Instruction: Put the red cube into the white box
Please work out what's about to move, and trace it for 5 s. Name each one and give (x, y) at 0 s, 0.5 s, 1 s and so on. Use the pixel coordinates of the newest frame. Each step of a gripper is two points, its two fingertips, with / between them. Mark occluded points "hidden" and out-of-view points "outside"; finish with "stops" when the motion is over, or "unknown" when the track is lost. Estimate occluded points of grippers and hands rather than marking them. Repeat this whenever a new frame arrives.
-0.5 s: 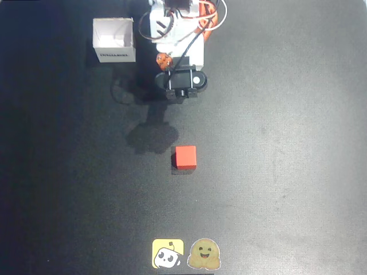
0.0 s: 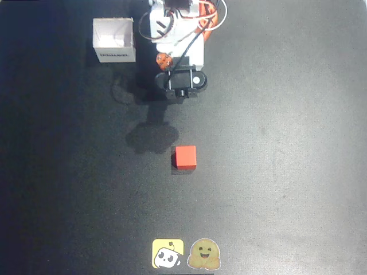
red cube: (186, 157) (186, 157) (186, 157) (186, 157) (186, 157) (186, 157) (186, 157) (189, 157) (179, 141) (166, 120) (133, 92)
gripper: (185, 87)/(185, 87) (186, 87)/(173, 88) (186, 81)/(169, 83) (192, 115)/(170, 119) (194, 143)/(173, 146) (200, 148)/(179, 152) (201, 152)/(181, 155) (202, 151)/(190, 153) (199, 141)/(188, 143) (187, 113)/(175, 111) (148, 88)/(138, 82)

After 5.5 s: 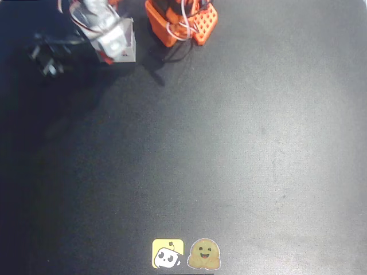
red cube: (110, 54) (112, 36) (111, 33) (111, 40) (112, 43) hidden hidden (112, 43) stops
gripper: (127, 54)/(119, 46) (127, 40)/(120, 31) (127, 39)/(120, 31) (121, 37)/(108, 22) (112, 36)/(112, 36) (133, 77)/(133, 77) (186, 107)/(186, 107) (188, 99)/(188, 99) (189, 95)/(188, 95) (189, 87)/(189, 87) (189, 87)/(189, 87)

